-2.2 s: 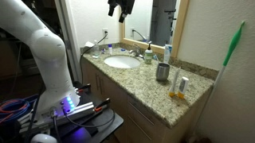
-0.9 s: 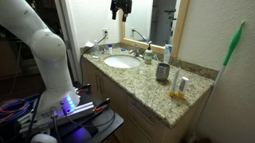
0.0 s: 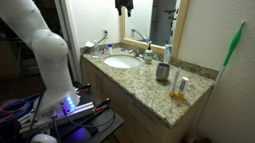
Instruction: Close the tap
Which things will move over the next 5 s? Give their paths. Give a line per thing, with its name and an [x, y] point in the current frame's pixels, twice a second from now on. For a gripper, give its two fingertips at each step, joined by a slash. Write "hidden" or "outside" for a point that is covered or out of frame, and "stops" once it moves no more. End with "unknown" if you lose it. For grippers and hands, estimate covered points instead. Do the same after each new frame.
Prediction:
gripper: [129, 16]/[121, 15] [128, 18]/[119, 17] [127, 25]/[120, 24] [125, 29]/[118, 28] [129, 35]/[122, 33] [130, 36]/[123, 34] [132, 41]/[126, 39] [131, 42]/[126, 40] [135, 45]/[130, 43] [136, 45]/[131, 43] [137, 46]/[132, 44]

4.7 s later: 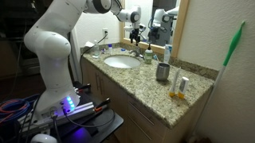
gripper: [137, 46]/[132, 43] [136, 47]/[133, 45] [134, 46]/[133, 45] [133, 47]/[131, 46] [130, 51]/[129, 50] [134, 43]/[131, 41] [135, 43]/[130, 41] [136, 45]/[131, 43] [137, 47]/[132, 45] [136, 46]/[133, 45] [135, 46]/[133, 46]

